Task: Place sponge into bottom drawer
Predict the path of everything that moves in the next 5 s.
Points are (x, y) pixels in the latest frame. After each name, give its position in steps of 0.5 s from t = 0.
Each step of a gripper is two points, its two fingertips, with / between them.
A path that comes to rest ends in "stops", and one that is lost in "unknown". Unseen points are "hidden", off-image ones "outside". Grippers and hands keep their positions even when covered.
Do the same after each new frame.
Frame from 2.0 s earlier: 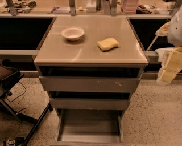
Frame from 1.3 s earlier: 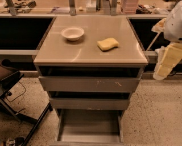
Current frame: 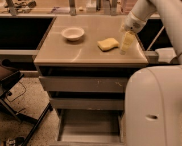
yellow sponge: (108, 44) (108, 44) (108, 44) (108, 44) (108, 44) (108, 44) (107, 44) (107, 45) (111, 40) (123, 32) (144, 18)
robot gripper: (122, 54)/(120, 31) (112, 51)/(113, 32) (108, 47)/(109, 26) (108, 50)/(111, 31) (109, 54)/(113, 35) (109, 53)/(112, 37) (109, 51)/(111, 39) (109, 51)/(111, 39) (113, 47)/(115, 34) (124, 39)/(127, 25) (144, 29)/(150, 9)

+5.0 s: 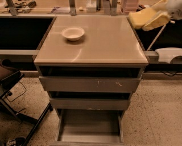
yellow sponge: (144, 18) (151, 12) (156, 19) (159, 33) (168, 39) (166, 41) (154, 49) (132, 70) (114, 86) (96, 103) (90, 109)
robot gripper: (144, 29)/(150, 9) (150, 26)/(158, 2) (155, 35)/(164, 6) (159, 49)/(170, 16) (169, 58)/(179, 21) (167, 59)/(178, 22) (152, 68)/(163, 32) (132, 84)/(141, 55) (114, 99)/(122, 74) (96, 114)/(102, 93) (90, 119)/(96, 100)

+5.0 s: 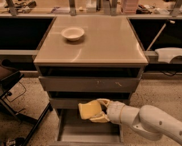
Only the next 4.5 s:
yellow sponge: (90, 109) (97, 110) (100, 115) (101, 116) (106, 120) (110, 123) (108, 123) (106, 123) stops
robot gripper: (90, 119)/(96, 100) (97, 118)/(102, 102) (99, 122)/(104, 108) (100, 123)/(106, 110) (105, 126)/(111, 115) (108, 129)/(114, 119) (106, 128)/(113, 119) (104, 128)/(110, 120) stops

